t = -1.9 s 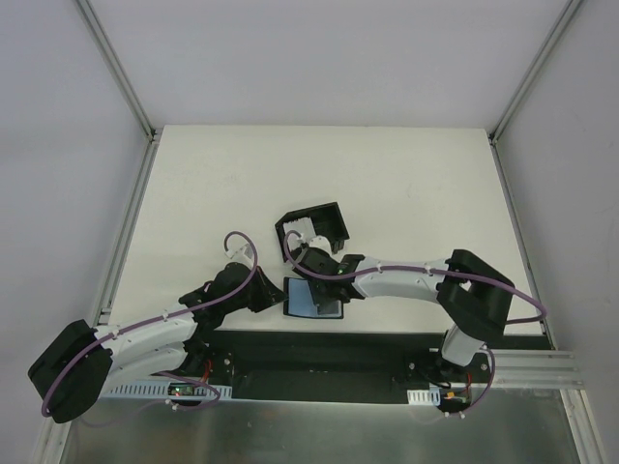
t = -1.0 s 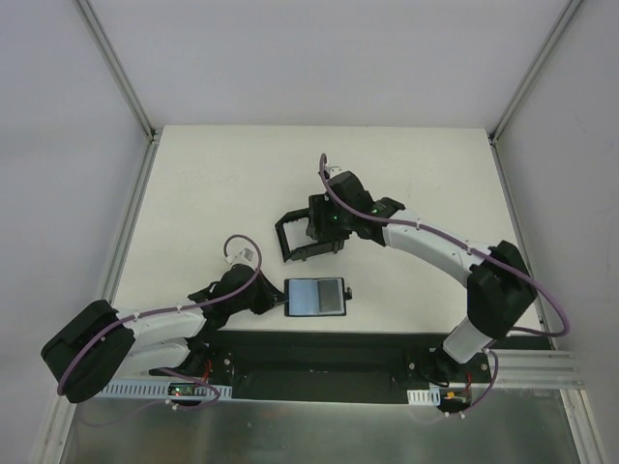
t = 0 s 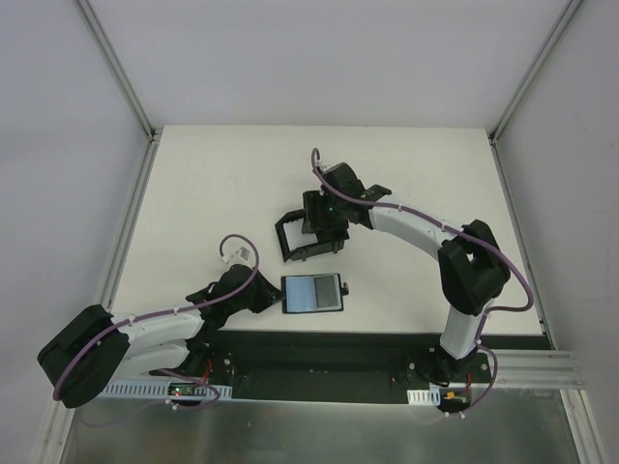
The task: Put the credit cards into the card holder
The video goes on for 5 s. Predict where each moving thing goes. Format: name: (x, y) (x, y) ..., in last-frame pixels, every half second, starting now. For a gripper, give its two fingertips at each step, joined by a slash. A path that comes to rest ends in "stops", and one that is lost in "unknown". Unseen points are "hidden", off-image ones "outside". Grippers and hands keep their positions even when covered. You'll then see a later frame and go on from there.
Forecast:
black credit card: hidden hidden hidden hidden hidden (313, 229) (315, 234) (320, 256) (325, 277) (316, 288) (316, 292)
robot's right gripper: (304, 231)/(323, 228) (303, 226)/(322, 225) (298, 227)/(319, 226) (296, 235)/(315, 235) (298, 234)/(314, 234) (305, 231)/(313, 231) (313, 227)/(313, 227) (326, 216)/(326, 216) (327, 275)/(327, 275) (316, 287)/(316, 287) (317, 292)/(317, 292)

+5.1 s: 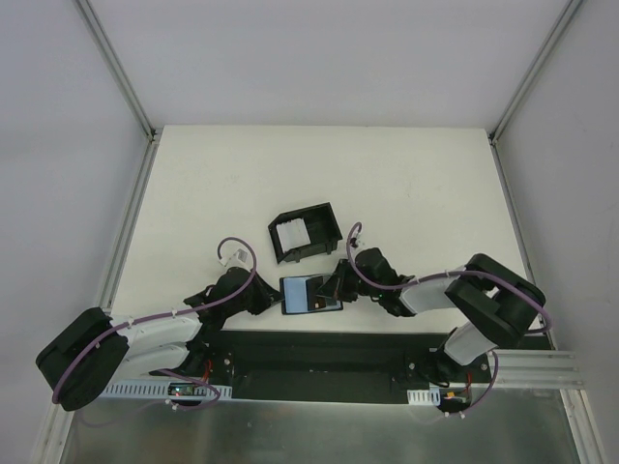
black credit card: (316, 293) (313, 293) (310, 294) (307, 294) (304, 295) (301, 296) (299, 298) hidden hidden hidden hidden
robot's right gripper: (316, 292)/(316, 292) (313, 290)/(313, 290) (304, 291)/(308, 293) (304, 291)/(314, 292) (307, 295)/(309, 295) (303, 295)/(312, 295) (296, 310)/(311, 302) (299, 317)/(315, 305) (301, 314)/(317, 302) (309, 307)/(325, 296) (309, 305)/(326, 296)

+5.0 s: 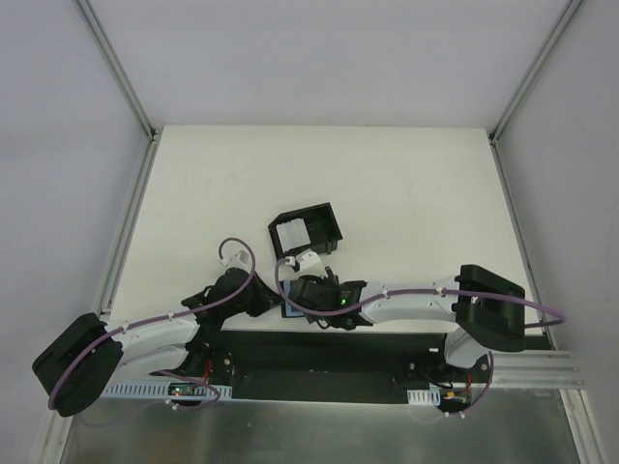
robot's right gripper: (310, 305)/(327, 295) (296, 294)/(310, 288) (288, 297)/(302, 292) (288, 299)/(303, 293) (289, 300)/(305, 293) (296, 296)/(307, 291) (302, 295)/(313, 290) (297, 293)/(312, 288) (300, 296)/(315, 290) (309, 295)/(322, 290) (311, 305)/(327, 298)

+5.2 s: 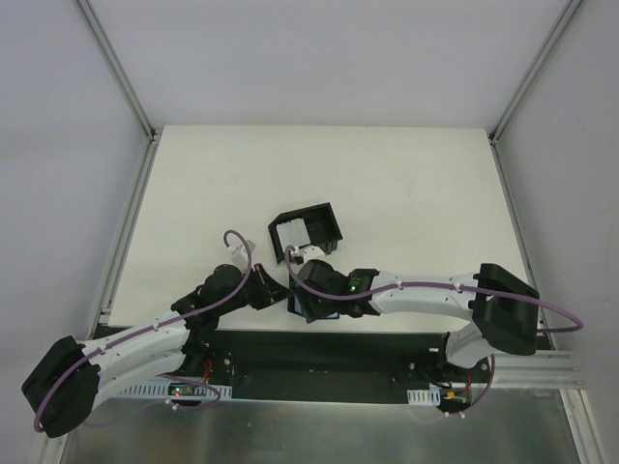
robot's left gripper: (292, 291)/(292, 291) (292, 292)/(292, 292) (292, 291)/(292, 291) (292, 291)/(292, 291) (292, 291)/(292, 291) (289, 293)/(289, 293) (286, 296)/(286, 296) (285, 300)/(285, 300) stops
robot's right gripper: (304, 312)/(320, 304) (307, 318)/(323, 309) (311, 312)/(326, 304) (317, 308)/(332, 301) (324, 302)/(339, 297) (329, 299)/(344, 295) (331, 295)/(347, 291) (326, 289)/(339, 285) (315, 297)/(319, 295) (311, 295)/(315, 294) (308, 300)/(310, 299)

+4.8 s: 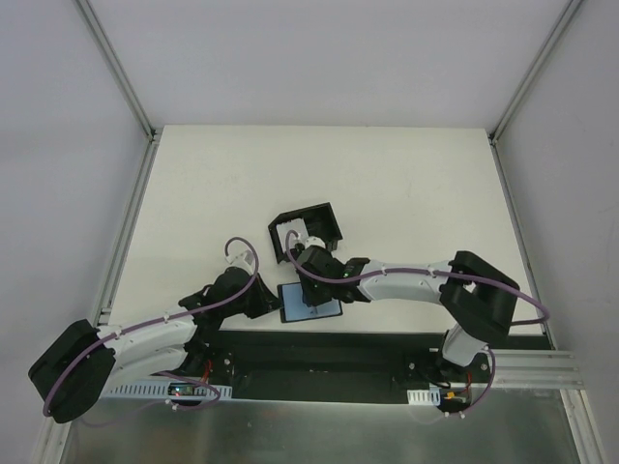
robot's right gripper: (304, 299)/(307, 298) (309, 294)/(314, 292) (301, 245)/(316, 241) (300, 225)/(317, 223) (313, 226)/(330, 224) (321, 231)/(339, 230) (316, 230)/(335, 229) (302, 229)/(323, 228) (299, 227)/(313, 228) (304, 227)/(312, 228) (307, 226)/(312, 226)

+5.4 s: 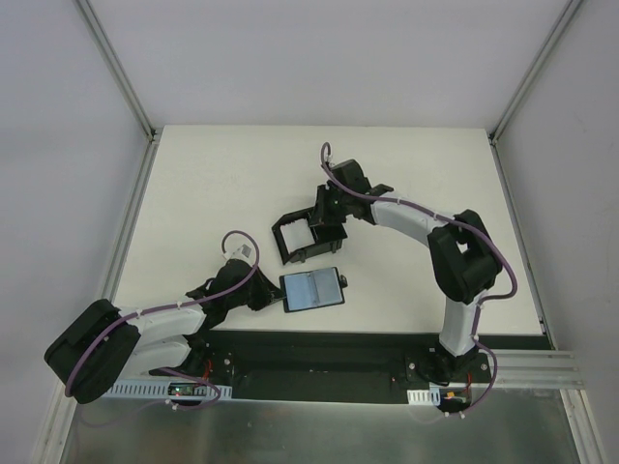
black credit card: (313, 228) (321, 218) (329, 210) (342, 233) (341, 257) (338, 265) (334, 277) (328, 287) (323, 291) stops
robot's right gripper: (310, 224)/(312, 224) (321, 220)/(321, 220) (334, 203)/(334, 203) (346, 228)/(346, 228) (345, 252)/(345, 252) (342, 260)/(342, 260) (339, 270)/(339, 270) (330, 280)/(330, 280) (325, 286)/(325, 286) stops

